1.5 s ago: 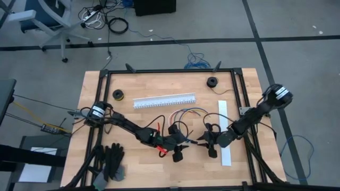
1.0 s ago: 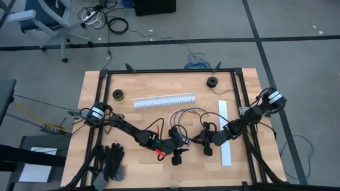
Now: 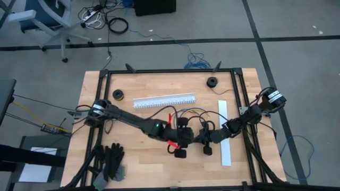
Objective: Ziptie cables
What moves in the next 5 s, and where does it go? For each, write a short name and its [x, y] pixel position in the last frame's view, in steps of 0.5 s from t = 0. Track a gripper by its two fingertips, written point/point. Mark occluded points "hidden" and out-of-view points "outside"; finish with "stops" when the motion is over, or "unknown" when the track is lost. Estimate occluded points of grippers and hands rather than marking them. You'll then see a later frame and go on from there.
robot's left gripper: [192, 136]/[192, 141] [189, 138]/[188, 142] [184, 137]/[184, 138] [183, 137]/[183, 137] [180, 137]/[180, 138] [180, 137]/[180, 137] [180, 134]/[180, 135] [183, 134]/[183, 137] [175, 133]/[175, 139] [187, 133]/[186, 140] [190, 140]/[189, 145]
robot's right gripper: [193, 141]/[193, 140] [191, 140]/[191, 140] [189, 141]/[189, 140] [191, 144]/[191, 143] [193, 146]/[193, 146] [196, 149]/[196, 149] [196, 148]/[196, 147] stops

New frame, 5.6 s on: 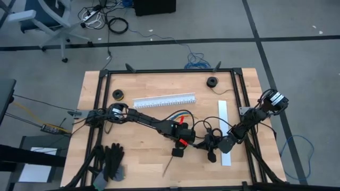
black zip tie: [172, 159] [168, 146] [174, 153] [179, 161] [180, 164] [179, 164] [178, 165] [177, 164] [175, 163] [174, 162] [178, 162]
robot's left gripper: [185, 142]/[184, 143] [182, 141]/[182, 142] [184, 141]/[184, 142] [193, 141]/[193, 143] [189, 139]/[188, 144] [195, 141]/[194, 146] [190, 142]/[190, 144] [191, 142]/[191, 143] [191, 142]/[191, 143] [185, 141]/[185, 142] [191, 141]/[191, 142]
robot's right gripper: [197, 148]/[197, 148] [199, 149]/[199, 149] [202, 149]/[202, 148] [201, 149]/[201, 148] [202, 149]/[202, 148] [199, 148]/[199, 147] [197, 147]/[197, 147] [200, 148]/[200, 147] [205, 150]/[205, 150] [209, 154]/[209, 154] [209, 151]/[209, 151]

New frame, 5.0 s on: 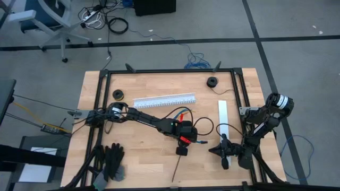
black zip tie: [178, 162] [178, 163] [179, 163] [179, 163] [179, 163] [179, 163] [180, 163] [183, 163] [186, 162] [184, 161] [183, 159]
robot's left gripper: [191, 141]/[191, 142] [196, 140]/[195, 145] [195, 141]/[195, 146] [200, 141]/[200, 146] [196, 141]/[197, 146] [181, 134]/[182, 139] [171, 132]/[172, 136] [167, 133]/[168, 138] [160, 127]/[160, 132] [166, 132]/[166, 137] [178, 130]/[177, 135]
robot's right gripper: [209, 151]/[209, 151] [209, 151]/[209, 151] [208, 150]/[208, 150] [208, 150]/[208, 150] [208, 149]/[208, 149] [205, 146]/[205, 146] [199, 142]/[199, 141] [202, 144]/[202, 140] [203, 143]/[203, 139] [201, 139]/[201, 139] [200, 138]/[200, 138]

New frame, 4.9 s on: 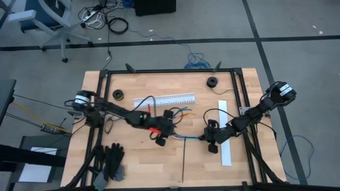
black zip tie: [184, 160] [179, 156] [175, 152] [174, 151] [175, 150] [176, 153] [178, 156] stops
robot's left gripper: [177, 128]/[175, 133] [180, 136]/[177, 140] [184, 131]/[182, 135] [184, 129]/[182, 133] [183, 129]/[181, 133] [182, 128]/[180, 133] [182, 132]/[180, 136] [181, 130]/[180, 134] [181, 131]/[179, 137] [183, 129]/[180, 136] [178, 129]/[176, 133]

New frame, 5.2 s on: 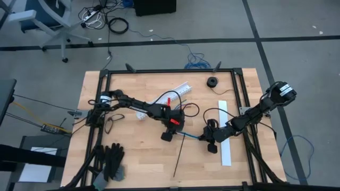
multicolored cable bundle: [176, 123] [175, 124] [177, 131] [178, 133] [179, 134] [177, 131] [174, 126] [174, 126] [172, 126] [170, 126] [170, 124]
black zip tie: [179, 155] [179, 155] [181, 160] [183, 161] [186, 161] [191, 154] [195, 142] [198, 139] [197, 140] [196, 141] [195, 140]
robot's left gripper: [175, 129]/[174, 132] [171, 128]/[170, 131] [168, 128]/[167, 132] [168, 130]/[167, 132] [169, 129]/[169, 129] [166, 128]/[166, 128] [165, 123]/[165, 123] [169, 127]/[169, 129] [167, 127]/[167, 133] [172, 127]/[172, 133] [181, 122]/[181, 128]
robot's right gripper: [200, 139]/[200, 139] [201, 140]/[201, 140] [206, 147]/[206, 147] [208, 149]/[208, 148] [207, 146]/[207, 145] [201, 131]/[202, 130] [200, 122]/[200, 121] [197, 123]/[197, 122] stops

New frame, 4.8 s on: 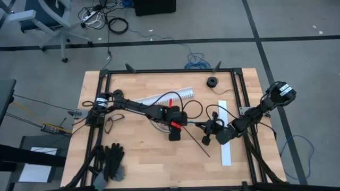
multicolored cable bundle: [169, 126] [170, 121] [169, 117] [167, 117] [164, 114] [161, 104] [158, 96] [158, 93] [160, 90] [162, 91] [164, 93]
black zip tie: [196, 141] [192, 139] [189, 138] [183, 138] [176, 135] [172, 125] [168, 117] [169, 114] [170, 111] [173, 112] [175, 114]
robot's left gripper: [181, 123]/[181, 128] [178, 123]/[179, 128] [169, 121]/[169, 121] [157, 114]/[157, 114] [150, 111]/[150, 111] [145, 102]/[145, 102] [141, 93]/[141, 93] [140, 91]/[140, 91] [140, 89]/[140, 89] [143, 92]/[143, 92] [143, 92]/[143, 92]
robot's right gripper: [196, 124]/[196, 124] [195, 124]/[195, 123] [196, 122]/[196, 121] [196, 121]/[196, 121] [195, 119]/[195, 118] [186, 108]/[186, 108] [185, 99]/[185, 98] [184, 95]/[185, 94] [187, 93]/[188, 93] [190, 95]/[191, 94] [192, 98]/[192, 97]

